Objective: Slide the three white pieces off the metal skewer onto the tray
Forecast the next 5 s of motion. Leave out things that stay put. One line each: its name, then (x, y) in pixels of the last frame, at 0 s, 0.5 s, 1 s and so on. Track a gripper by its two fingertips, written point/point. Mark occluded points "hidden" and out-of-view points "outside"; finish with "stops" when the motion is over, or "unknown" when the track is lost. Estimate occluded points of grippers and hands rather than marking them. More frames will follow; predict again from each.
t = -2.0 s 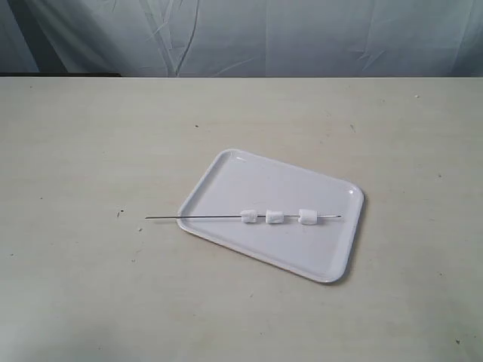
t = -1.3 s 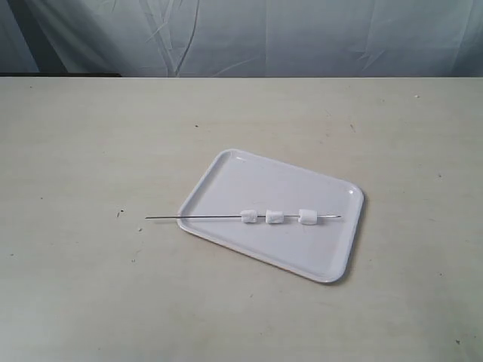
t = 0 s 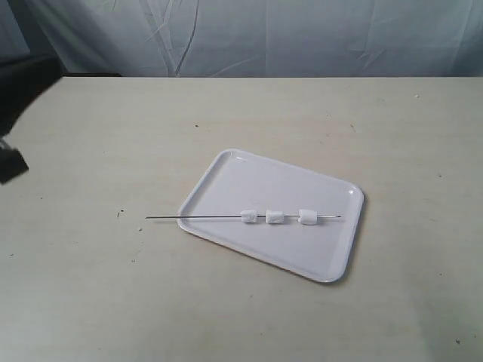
metal skewer: (243, 217) (243, 217) (243, 217) (243, 217) (243, 217) (243, 217) (243, 217) (241, 216) (236, 215) (231, 213) (231, 220)
white cylindrical piece: (308, 217) (308, 217) (308, 217) (308, 217) (308, 217) (308, 217) (308, 217) (302, 205) (288, 176) (273, 146) (273, 137)
white cylindrical piece: (275, 217) (275, 217) (275, 217) (275, 217) (275, 217) (275, 217) (275, 217) (272, 209) (264, 189) (256, 169) (257, 166)
white cylindrical piece: (249, 216) (249, 216) (249, 216) (249, 216) (249, 216) (249, 216) (249, 216) (248, 212) (245, 201) (242, 190) (244, 192)
robot's left gripper: (50, 59)/(50, 59) outside (56, 207)/(56, 207) (158, 177)/(162, 181) (180, 186)/(186, 202) (211, 189)/(216, 205) (208, 205)/(210, 224) (212, 217)/(213, 222) (211, 207)/(211, 208) (250, 204)/(251, 204) (231, 244)/(231, 243)
robot's right gripper: outside outside outside (478, 141)/(481, 141) (419, 164)/(423, 163) (403, 168)/(424, 165) (402, 167)/(423, 163) (402, 166)/(423, 163) (406, 147)/(428, 147) (360, 114)/(371, 127) (311, 158)/(316, 172)

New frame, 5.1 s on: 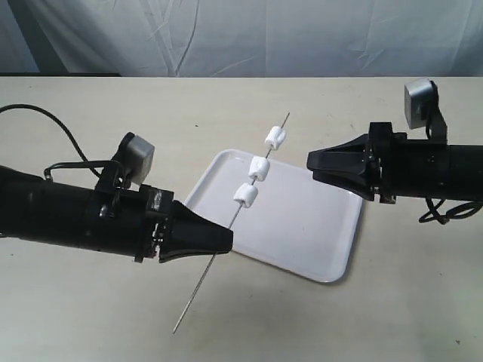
metal skewer: (232, 222) (229, 199) (213, 199) (230, 159) (241, 149) (242, 149) (242, 150) (243, 149) (250, 150) (242, 146) (230, 140)
white cylindrical piece: (275, 137) (263, 121) (235, 130) (248, 90) (260, 79) (263, 79) (263, 79) (263, 76) (274, 59) (272, 113) (266, 184)
white cylindrical piece: (259, 168) (250, 149) (226, 155) (241, 116) (253, 106) (255, 105) (255, 105) (256, 104) (261, 106) (251, 102) (236, 95)
white cylindrical piece: (245, 195) (239, 174) (220, 177) (235, 137) (248, 127) (249, 127) (249, 127) (249, 127) (255, 129) (246, 125) (233, 118)
robot's left gripper: (233, 242)/(234, 242) (231, 218)/(232, 218) (217, 215)/(218, 215) (235, 167)/(236, 166) (246, 168)/(247, 167) (246, 168)/(246, 167) (245, 168)/(246, 167) (246, 168)/(247, 167) (246, 167)/(247, 166) (241, 169)/(242, 169) (230, 159)/(231, 158)
robot's right gripper: (306, 159)/(312, 170) (300, 125)/(306, 133) (275, 112)/(285, 122) (260, 76)/(271, 87) (253, 75)/(265, 86) (259, 74)/(273, 87) (259, 72)/(272, 84) (263, 75)/(269, 81) (274, 71)/(280, 76) (293, 46)/(300, 51) (260, 149)/(286, 153)

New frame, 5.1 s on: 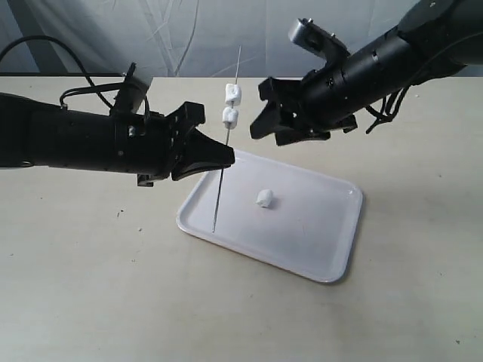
metal skewer: (227, 139) (229, 140) (226, 125) (227, 121) (228, 117) (229, 113) (228, 113) (237, 124) (240, 139) (234, 141) (234, 121)
white cylindrical piece: (233, 94) (235, 95) (230, 80) (231, 75) (232, 70) (232, 65) (234, 66) (247, 53) (265, 46) (266, 99) (254, 165)
white cylindrical piece: (230, 117) (232, 118) (228, 104) (229, 100) (230, 96) (231, 92) (231, 92) (240, 100) (244, 113) (237, 119) (235, 101)
robot's left gripper: (233, 159)/(234, 158) (236, 159)/(237, 158) (233, 145)/(234, 144) (234, 135)/(234, 135) (235, 135)/(236, 134) (237, 135)/(237, 134) (235, 134)/(235, 133) (250, 151)/(251, 150) (256, 169)/(257, 169) (238, 165)/(239, 164) (243, 127)/(244, 126)
robot's right gripper: (250, 130)/(274, 138) (231, 76)/(245, 86) (231, 76)/(245, 86) (226, 71)/(239, 82) (224, 67)/(237, 78) (231, 71)/(233, 73) (235, 69)/(237, 71) (247, 62)/(250, 63) (284, 12)/(287, 14) (290, 131)/(296, 132) (226, 73)/(244, 87)

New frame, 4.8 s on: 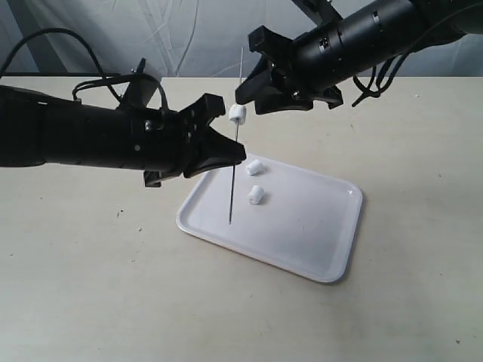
metal skewer: (236, 135) (230, 100) (233, 100) (237, 97) (238, 89) (230, 86) (230, 85) (229, 85) (241, 88) (250, 96) (243, 115)
white cylindrical piece: (238, 114) (230, 81) (233, 81) (237, 76) (239, 69) (229, 66) (229, 65) (228, 64) (246, 28) (262, 0) hidden
robot's left gripper: (243, 154)/(244, 153) (240, 121)/(241, 120) (241, 121)/(242, 120) (248, 110)/(249, 108) (246, 107)/(247, 106) (240, 106)/(241, 105) (239, 106)/(240, 105) (241, 106)/(242, 105) (245, 107)/(246, 105) (263, 109)/(264, 108) (223, 134)/(224, 134)
robot's right gripper: (236, 95)/(255, 106) (226, 63)/(243, 78) (226, 62)/(244, 76) (226, 62)/(244, 76) (223, 62)/(238, 74) (220, 61)/(236, 74) (221, 61)/(236, 72) (228, 62)/(234, 66) (243, 48)/(244, 49) outside (279, 26)/(279, 26)

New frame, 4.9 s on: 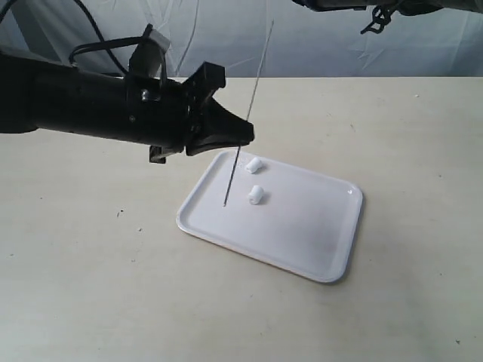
metal skewer: (249, 113) (217, 122) (116, 98) (5, 121) (145, 155) (212, 174) (230, 180) (240, 176) (232, 178) (231, 177) (236, 176)
robot's left gripper: (252, 135)/(253, 134) (221, 146)/(222, 145) (139, 107)/(141, 107) (17, 101)/(18, 101) (155, 193)/(157, 193) (218, 201)/(219, 200) (218, 202)/(229, 196) (214, 143)/(223, 142) (137, 35)/(148, 36) outside outside
robot's right gripper: outside (270, 128)/(294, 130) (318, 65)/(334, 62) (440, 75)/(464, 67) (459, 104)/(481, 99) (452, 111)/(475, 106) (449, 114)/(472, 109) (443, 120)/(466, 115) (443, 121)/(465, 116) (443, 121)/(465, 116) outside

